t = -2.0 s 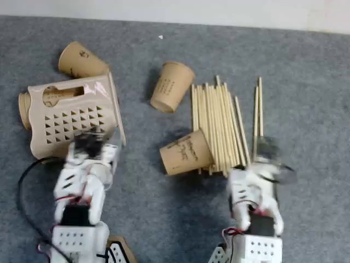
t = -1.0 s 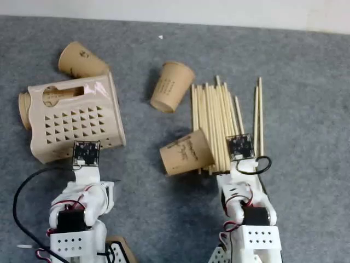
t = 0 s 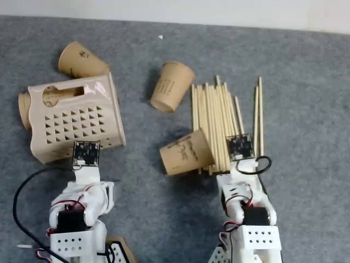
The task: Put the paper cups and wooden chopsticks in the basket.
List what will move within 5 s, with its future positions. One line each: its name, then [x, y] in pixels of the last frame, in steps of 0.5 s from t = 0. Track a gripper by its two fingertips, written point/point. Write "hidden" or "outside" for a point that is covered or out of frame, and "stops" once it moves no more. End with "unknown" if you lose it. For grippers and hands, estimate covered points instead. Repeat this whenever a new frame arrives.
beige plastic basket: [77, 118] [77, 118] [77, 118] [77, 118] [77, 118] [77, 118] [77, 118] [77, 118] [77, 118] [81, 117] [93, 114]
stack of brown paper cups: [48, 107] [48, 107] [48, 107] [48, 107] [48, 107] [48, 107] [48, 107] [48, 107] [48, 107] [51, 105] [59, 100]
left gripper: [118, 181]/[92, 181] [118, 181]/[92, 181] [118, 181]/[92, 181] [119, 181]/[92, 181] [119, 181]/[92, 181] [120, 180]/[92, 181] [108, 157]/[79, 157] [95, 134]/[66, 134] [120, 114]/[89, 112] [148, 107]/[116, 102] [166, 119]/[137, 111]
right gripper: [243, 168]/[231, 170] [243, 168]/[231, 170] [243, 168]/[231, 170] [243, 168]/[231, 170] [243, 168]/[231, 170] [243, 168]/[231, 170] [241, 169]/[229, 172] [239, 171]/[227, 175] [237, 173]/[225, 177] stops

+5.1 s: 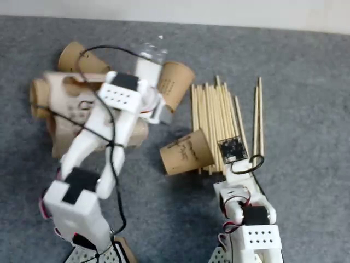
beige plastic basket: [95, 114] [112, 99] [114, 100] [119, 101] [121, 102] [121, 102] [124, 104] [128, 107] [132, 109] stops
stack of brown paper cups: [60, 99] [113, 63] [121, 65] [126, 66] [129, 67] [129, 67] [133, 69] [140, 72] [146, 74] stops
brown paper cup: [83, 64] [83, 64] [83, 64] [83, 64] [83, 64] [83, 64] [86, 70] [93, 80] [98, 89] [102, 94] [101, 94]
brown paper cup: [172, 87] [178, 88] [179, 88] [179, 88] [179, 88] [179, 88] [181, 89] [185, 90] stops
brown paper cup: [187, 152] [186, 185] [184, 194] [185, 192] stops
left gripper: [170, 122]/[141, 112] [188, 152]/[159, 135] [171, 127]/[136, 114] [141, 86]/[98, 76] [53, 71]/[20, 73] [43, 67]/[20, 73] [62, 67]/[43, 73] [86, 72]/[67, 75] [98, 79]/[83, 78] [79, 81]/[70, 80] [48, 83]/[40, 83]

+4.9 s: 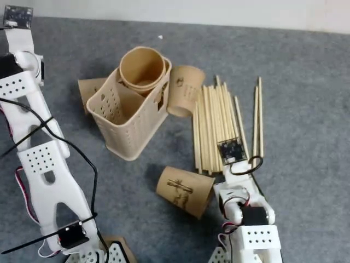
beige plastic basket: [130, 108] [130, 108] [130, 108] [130, 108] [131, 108] [132, 108] [131, 108] [130, 108] [119, 104] [100, 96] [96, 96]
stack of brown paper cups: [143, 73] [143, 73] [143, 73] [143, 73] [145, 73] [147, 73] [144, 73] [143, 73] [126, 69] [97, 61] [93, 61]
brown paper cup: [101, 94] [101, 94] [102, 94] [107, 90] hidden hidden hidden hidden hidden [137, 56] [136, 52]
left gripper: [46, 78]/[38, 78] [56, 104]/[45, 102] [80, 94]/[67, 92] [103, 83]/[88, 81] [122, 66]/[109, 64] [124, 52]/[107, 52] [91, 57]/[74, 57] [96, 87]/[80, 84] [99, 104]/[85, 101] [83, 103]/[73, 102] [77, 89]/[62, 88]

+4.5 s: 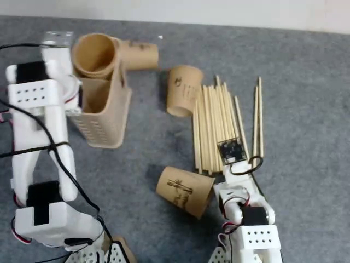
beige plastic basket: [100, 96] [96, 96] [93, 96] stops
stack of brown paper cups: [97, 61] [93, 61] [90, 61] stops
brown paper cup: [137, 56] [136, 52] [136, 47] [137, 50] [137, 57] [138, 64] stops
brown paper cup: [186, 191] [186, 191] [186, 191] [186, 191] [186, 191] [186, 191] [186, 191] [184, 190] [176, 184] [162, 175] [151, 168]
left gripper: [83, 103]/[73, 102] [77, 89]/[62, 88] [71, 74]/[51, 74] [75, 83]/[54, 82] [85, 106]/[66, 104] [94, 130]/[78, 126] [91, 138]/[75, 134] [90, 139]/[74, 135] [90, 139]/[74, 135] [89, 139]/[74, 134] [92, 138]/[76, 133]
right gripper: [236, 176]/[224, 179] [236, 176]/[224, 179] [236, 176]/[224, 179] [234, 176]/[222, 181] [229, 177]/[218, 183] [225, 178]/[215, 185] [216, 189]/[209, 199] [208, 190]/[203, 203] [197, 184]/[191, 194] [180, 175]/[175, 185] [177, 166]/[170, 175]

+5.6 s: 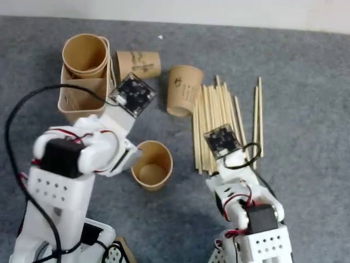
brown paper cup: [152, 165] [151, 164] [149, 151] [151, 110] [100, 51] [86, 43] [83, 50] stops
left gripper: [139, 160]/[125, 153] [142, 160]/[129, 153] [139, 150]/[133, 146] [138, 109]/[132, 105] [87, 56]/[80, 55] [73, 48]/[66, 49] [79, 39]/[60, 47] [85, 81]/[65, 85] [87, 126]/[68, 127] [75, 133]/[59, 136] [63, 139]/[49, 146]
right gripper: [223, 171]/[212, 176] [225, 175]/[213, 179] [225, 175]/[213, 179] [225, 175]/[213, 179] [225, 175]/[213, 179] [225, 175]/[213, 179] [225, 175]/[213, 179] [225, 172]/[213, 175] [222, 163]/[210, 167] [206, 138]/[192, 143] [189, 114]/[175, 119]

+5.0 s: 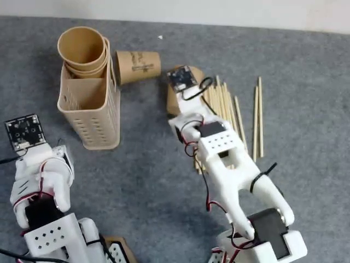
brown paper cup: [184, 90] [184, 90] [184, 88] [153, 122] [143, 137] [142, 134] [147, 135] [154, 137] stops
left gripper: [63, 139]/[49, 146] [65, 138]/[51, 145] [66, 139]/[52, 146] [66, 139]/[52, 146] [68, 139]/[54, 146] [72, 141]/[57, 147] [74, 141]/[59, 147] stops
right gripper: [189, 114]/[175, 119] [187, 101]/[170, 107] [188, 104]/[171, 112] [185, 126]/[168, 134] [185, 125]/[168, 132] [181, 123]/[163, 127] [184, 129]/[167, 133] [187, 145]/[172, 152] [176, 156]/[163, 165] [167, 157]/[156, 169] [165, 139]/[155, 149]

